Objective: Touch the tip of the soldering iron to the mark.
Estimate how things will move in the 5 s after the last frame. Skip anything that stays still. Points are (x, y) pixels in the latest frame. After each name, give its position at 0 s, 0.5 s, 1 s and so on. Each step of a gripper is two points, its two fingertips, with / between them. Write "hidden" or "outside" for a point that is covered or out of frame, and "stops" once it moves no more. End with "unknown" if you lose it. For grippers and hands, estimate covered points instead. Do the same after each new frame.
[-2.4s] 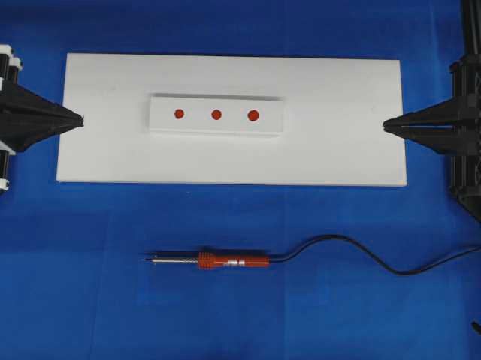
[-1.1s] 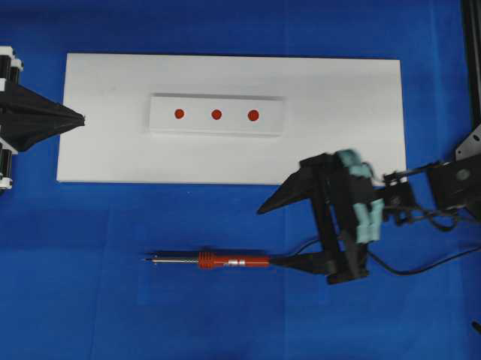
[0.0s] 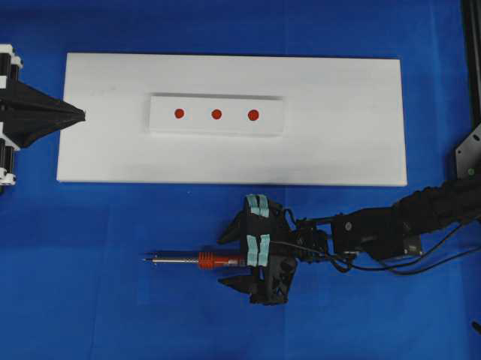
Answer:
red-handled soldering iron: (208, 260) (207, 254) (210, 255) (217, 249) (222, 224) (226, 158) (232, 97) (238, 86) (250, 92) stops
robot's right gripper: (221, 285)/(225, 243) (223, 263)/(224, 257) (224, 261)/(224, 255) (240, 252)/(239, 245) (244, 247)/(243, 240) (245, 162)/(246, 155) (248, 98)/(249, 92) (250, 94)/(252, 87) (273, 101)/(274, 94) stops

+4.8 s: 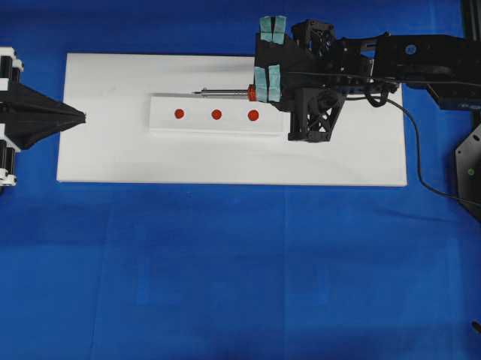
red-handled soldering iron: (253, 93) (252, 95) (250, 98) (238, 106) (233, 112) (233, 112) (233, 112) (233, 112) (232, 112) (233, 96) (246, 92)
robot's right gripper: (273, 100)/(274, 93) (273, 100)/(274, 93) (271, 105)/(271, 99) (254, 112)/(255, 106) (252, 117)/(253, 111) (252, 117)/(253, 111) (252, 118)/(253, 112) (252, 118)/(253, 112) (252, 118)/(253, 112) (249, 102)/(250, 96) (250, 94)/(251, 87)

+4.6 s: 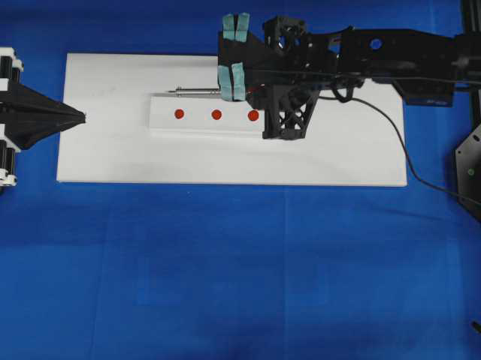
red-handled soldering iron: (233, 92) (249, 93) (266, 93) (282, 94) (283, 94) (282, 96) (275, 106) (270, 111) stops
robot's right gripper: (250, 97)/(251, 90) (251, 94)/(252, 87) (282, 97)/(283, 91) (303, 101)/(304, 94) (303, 101)/(304, 94) (302, 103)/(303, 96) (295, 114)/(296, 108) (291, 116)/(292, 110) stops

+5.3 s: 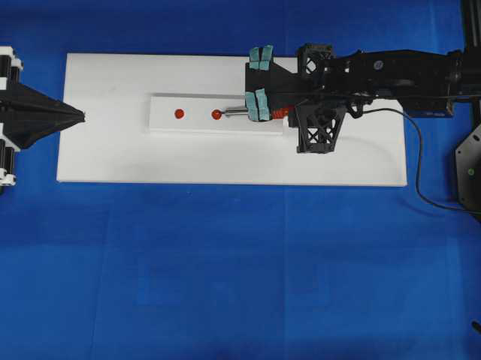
red-handled soldering iron: (269, 112) (275, 97) (294, 96) (313, 95) (329, 95) (331, 95) (331, 95) (329, 97) (318, 106) (307, 115) (307, 115)
robot's right gripper: (292, 117)/(293, 111) (295, 104)/(296, 97) (300, 92)/(301, 86) (322, 97)/(323, 90) (354, 103)/(355, 96) (354, 103)/(355, 96) (353, 103)/(355, 96) (353, 103)/(354, 96) (334, 116)/(335, 110) (329, 121)/(329, 115) (329, 122)/(330, 116)

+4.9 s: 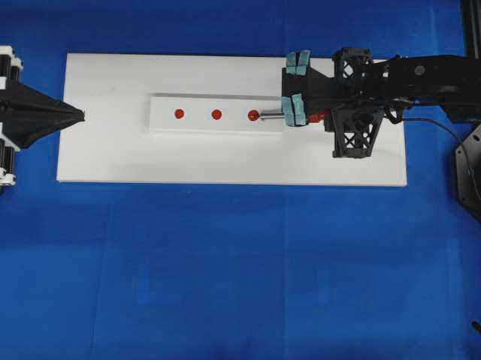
red-handled soldering iron: (307, 115) (307, 115) (307, 115) (310, 109) (321, 93) (324, 121) (328, 206) (308, 224) (245, 232) (205, 238) (202, 246)
robot's right gripper: (329, 121)/(330, 115) (329, 122)/(330, 116) (329, 121)/(330, 115) (330, 116)/(331, 110) (345, 96)/(346, 89) (344, 128)/(346, 121) (351, 213)/(352, 206) (337, 232)/(338, 224) (264, 239)/(265, 232) (221, 243)/(222, 235) (221, 250)/(222, 243)

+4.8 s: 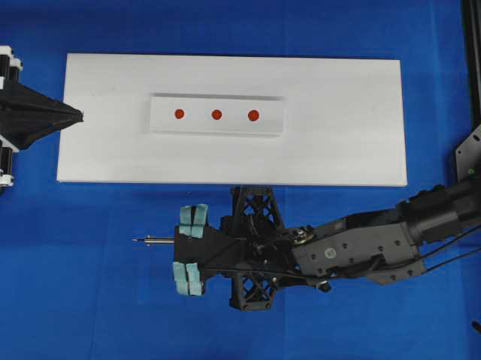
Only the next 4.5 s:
red-handled soldering iron: (201, 243) (203, 250) (204, 257) stops
robot's right gripper: (221, 247)/(222, 240) (216, 254)/(217, 247) (215, 265)/(216, 258) (213, 275)/(217, 247) (217, 274)/(224, 229) (235, 256)/(245, 205) (226, 186)/(238, 138) (248, 155)/(261, 105) (353, 142)/(363, 89) (399, 154)/(403, 103)

